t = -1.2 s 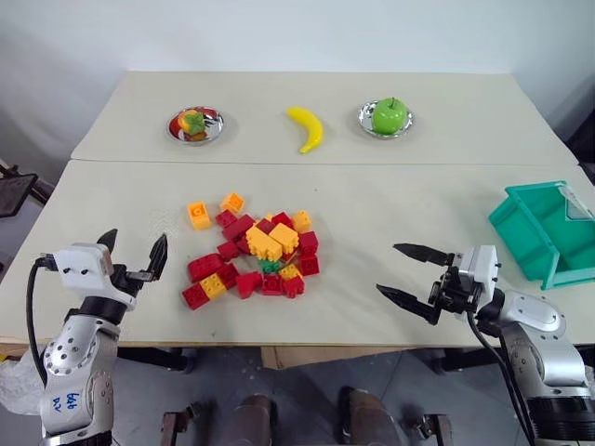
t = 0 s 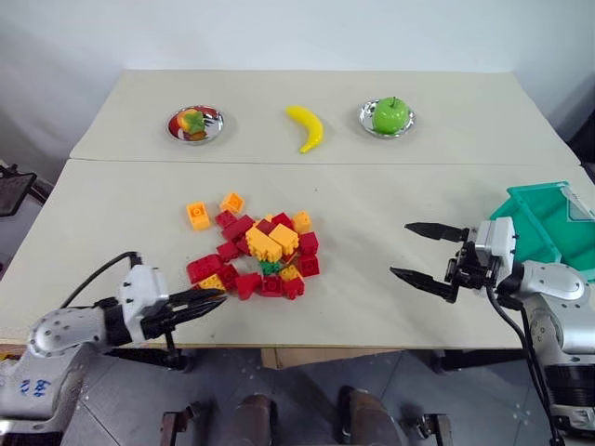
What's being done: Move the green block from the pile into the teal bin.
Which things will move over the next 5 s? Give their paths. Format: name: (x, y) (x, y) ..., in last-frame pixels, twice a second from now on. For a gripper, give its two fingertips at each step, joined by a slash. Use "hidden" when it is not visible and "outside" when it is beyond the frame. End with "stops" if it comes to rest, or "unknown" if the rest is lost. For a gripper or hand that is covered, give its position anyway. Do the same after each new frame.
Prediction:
green block: (270, 264) (267, 262) (266, 263) (262, 261) (261, 261) (261, 261) (262, 260) (284, 236) (350, 241) (401, 261) (402, 261)
long yellow block: (263, 243) (251, 235) (226, 233) (217, 235) (216, 235) (216, 235) (214, 235) (218, 235) (222, 234) (222, 234) hidden
square yellow block: (284, 238) (287, 226) (289, 216) (284, 216) (283, 216) (283, 216) (283, 216) (288, 214) (292, 212) stops
left gripper: (224, 291)/(227, 298) (277, 246)/(279, 250) (273, 240)/(275, 244) (188, 265)/(198, 280) (197, 261)/(210, 287) (235, 249)/(250, 284) (250, 245)/(271, 272) (282, 222)/(299, 249) (353, 225)/(362, 255) (376, 229)/(381, 264) (302, 216)/(309, 263)
right gripper: (404, 226)/(390, 269) (394, 225)/(377, 266) (389, 225)/(372, 266) (381, 227)/(367, 269) (377, 227)/(363, 269) (373, 227)/(359, 269) (375, 225)/(359, 268) (392, 224)/(373, 266) (442, 235)/(413, 273) (490, 250)/(452, 282) (483, 254)/(449, 285)

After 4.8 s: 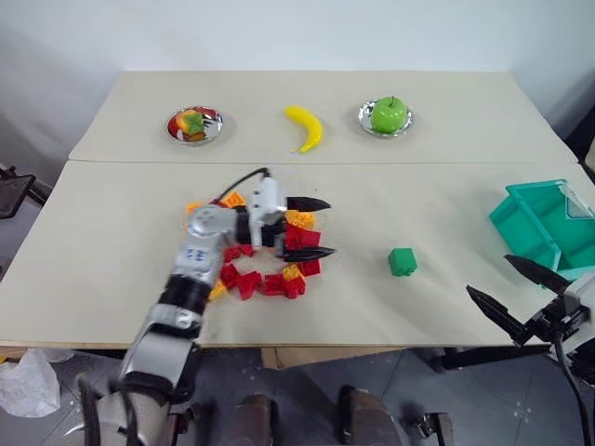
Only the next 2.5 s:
green block: (402, 261) (402, 261) (399, 259) (425, 249) (484, 225) hidden
left gripper: (331, 206)/(337, 251) (259, 231)/(267, 281) (260, 235)/(271, 285) (272, 232)/(283, 283) (281, 214)/(301, 262) (286, 214)/(306, 259)
right gripper: (504, 256)/(466, 285) (451, 252)/(423, 283) (397, 242)/(366, 258) (431, 237)/(401, 245) (513, 213)/(486, 215) (554, 206)/(548, 204)

